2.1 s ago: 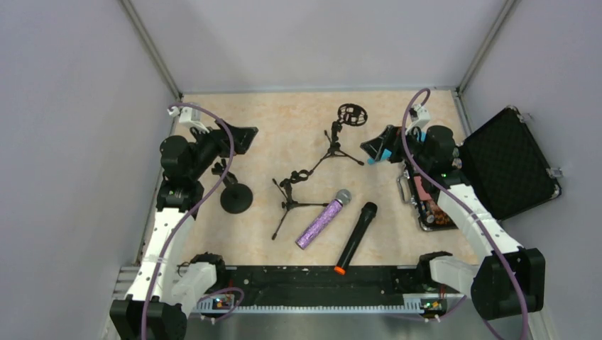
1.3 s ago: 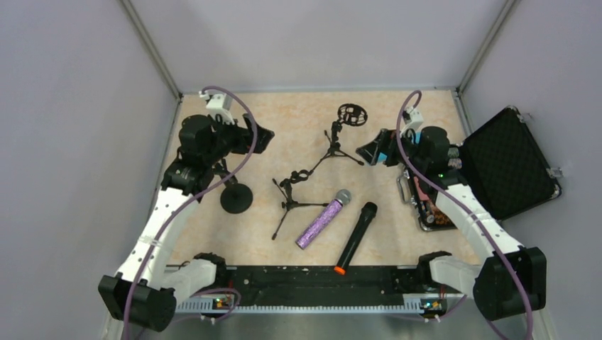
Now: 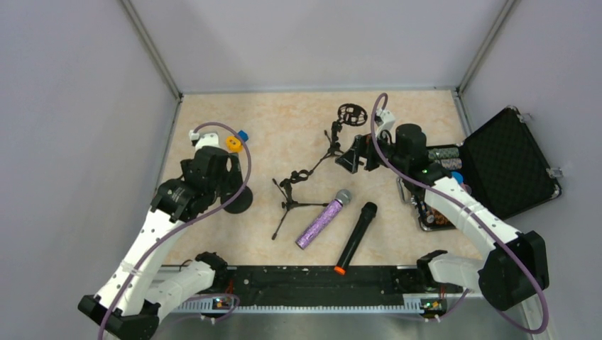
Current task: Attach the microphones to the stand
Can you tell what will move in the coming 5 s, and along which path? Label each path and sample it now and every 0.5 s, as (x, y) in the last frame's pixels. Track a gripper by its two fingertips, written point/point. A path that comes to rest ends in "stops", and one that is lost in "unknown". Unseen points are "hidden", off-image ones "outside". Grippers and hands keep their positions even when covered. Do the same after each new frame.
black round-base microphone stand: (232, 189) (232, 189) (232, 189) (232, 189) (232, 189) (232, 189) (232, 189) (242, 163) (261, 133) (280, 121) (280, 121)
robot's left gripper: (205, 184)/(236, 179) (208, 170)/(236, 162) (204, 167)/(231, 158) (198, 150)/(225, 140) (170, 137)/(201, 127) (156, 141)/(188, 128) (154, 146)/(186, 133) (163, 152)/(195, 141) (178, 158)/(207, 148) (195, 159)/(222, 151) (215, 155)/(240, 151)
robot's right gripper: (336, 160)/(355, 152) (329, 164)/(347, 154) (295, 163)/(310, 148) (250, 172)/(261, 158) (230, 188)/(245, 176) (217, 187)/(234, 168) (225, 175)/(227, 173) (231, 150)/(234, 148) (254, 112)/(257, 110) (275, 104)/(278, 102) (265, 112)/(288, 98)

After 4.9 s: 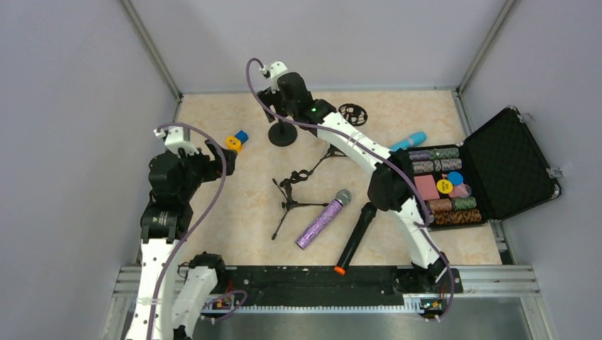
black tripod stand with clip: (293, 197) (293, 197) (294, 197) (294, 194) (267, 177) (248, 169) stops
robot's left gripper: (210, 156)/(235, 151) (253, 158)/(274, 163) (284, 171)/(304, 183) (291, 175)/(300, 181) (266, 158)/(277, 161) (242, 149)/(253, 149) (235, 144)/(261, 145) (249, 126)/(278, 131) (305, 124)/(329, 135) (329, 121)/(349, 132) (332, 129)/(340, 135)
robot's right gripper: (265, 110)/(285, 98) (278, 110)/(302, 97) (312, 113)/(336, 106) (314, 116)/(338, 109) (317, 119)/(341, 111) (324, 126)/(348, 119) (326, 129)/(350, 123) (336, 131)/(359, 127) (365, 131)/(387, 133) stops

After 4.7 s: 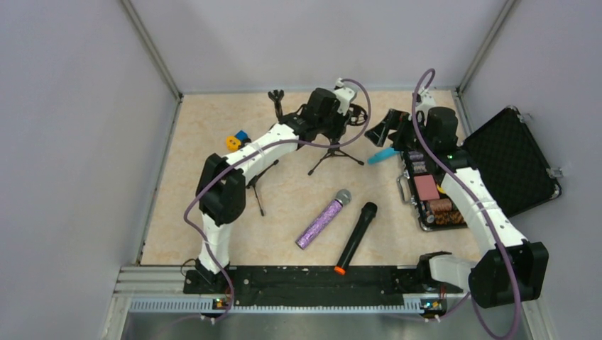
black tripod stand with ring shock mount: (340, 137) (328, 144) (322, 149) stops
purple glitter microphone: (324, 219) (324, 219) (324, 219) (324, 219) (324, 219) (324, 219) (324, 219) (324, 219) (327, 218) (330, 204) (330, 172)
robot's left gripper: (335, 126)/(344, 132) (324, 133)/(333, 139) (306, 139)/(323, 149) (296, 132)/(319, 145) (294, 159)/(317, 173) (303, 213)/(324, 229) (302, 226)/(321, 241) (304, 232)/(313, 239) (306, 232)/(315, 239) (314, 219)/(323, 225) (319, 194)/(327, 198)
robot's right gripper: (367, 133)/(388, 135) (365, 134)/(387, 137) (364, 134)/(385, 136) (363, 135)/(383, 137) (362, 137)/(381, 139) (361, 138)/(380, 140) (360, 138)/(380, 140) (360, 138)/(380, 140) (360, 138)/(379, 140) (358, 139)/(376, 141) (356, 138)/(371, 139)

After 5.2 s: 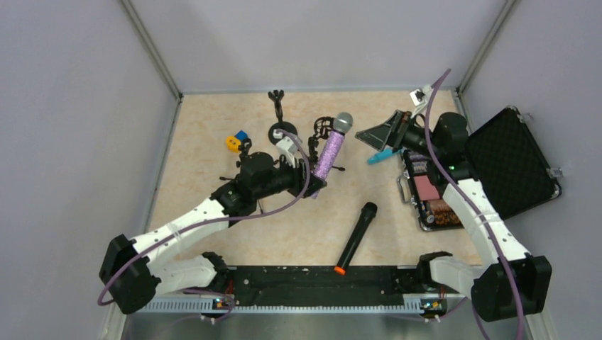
purple glitter microphone: (329, 154) (327, 147) (326, 143) (326, 145) (329, 146) (340, 144) (351, 130) (360, 111) (353, 102) (344, 81) (341, 85)
robot's left gripper: (318, 178)/(326, 182) (317, 169)/(323, 173) (319, 170)/(325, 174) (321, 172)/(326, 176) (314, 162)/(328, 169) (306, 151)/(320, 154) (294, 148)/(313, 151) stops
robot's right gripper: (356, 134)/(367, 132) (327, 147)/(333, 143) (316, 142)/(319, 141) (313, 142)/(314, 141) (313, 144)/(317, 143) (326, 143)/(333, 141) (339, 128)/(348, 126) (347, 105)/(357, 102) (339, 100)/(349, 95) (328, 78)/(338, 72) (323, 85)/(333, 80)

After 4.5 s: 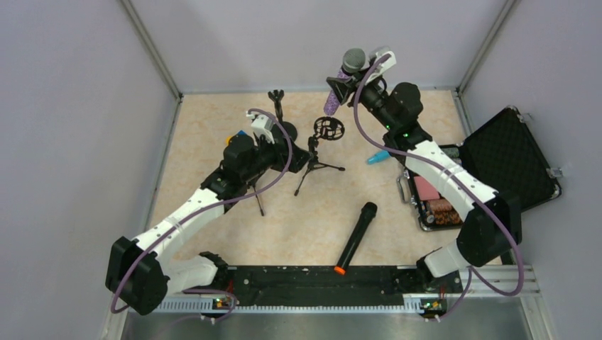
purple glitter microphone: (343, 81) (341, 85) (338, 90) (338, 95) (338, 98) (337, 103) (336, 109) (336, 115) (337, 121) (337, 124) (338, 129)
robot's right gripper: (328, 78)/(338, 72) (323, 85)/(333, 80) (323, 88)/(333, 83) (327, 90)/(336, 86) (328, 94)/(337, 90) (326, 100)/(335, 96) (325, 102)/(333, 98) (323, 113)/(332, 108) (323, 120)/(332, 114) (316, 126)/(334, 115) (318, 122)/(338, 109)

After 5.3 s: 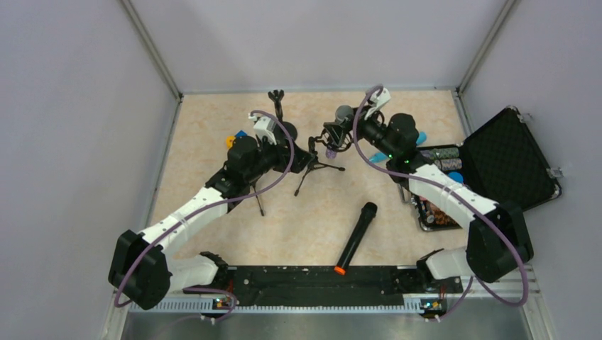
black tripod stand with ring shock mount: (324, 155) (324, 158) (324, 156) (323, 153) (323, 153) (323, 153) (323, 153) (323, 152) (326, 146) (333, 125) (337, 115)
purple glitter microphone: (339, 131) (340, 138) (338, 134) (336, 130) (336, 131) (336, 131) (337, 131) (338, 130) (341, 120) (349, 95) (354, 81)
robot's left gripper: (292, 151)/(313, 154) (292, 147)/(312, 153) (294, 147)/(314, 155) (294, 144)/(315, 154) (298, 140)/(317, 152) (307, 132)/(324, 148) (312, 137)/(324, 148) (317, 138)/(324, 145) (319, 128)/(327, 133) (323, 104)/(332, 110) (336, 77)/(346, 83)
robot's right gripper: (324, 123)/(346, 110) (332, 133)/(354, 122) (337, 131)/(346, 127) (334, 127)/(342, 123) (329, 132)/(351, 122) (340, 144)/(358, 136) (340, 145)/(357, 137) (341, 144)/(358, 135) (343, 145)/(360, 135) (346, 144)/(364, 134) (350, 143)/(370, 133)

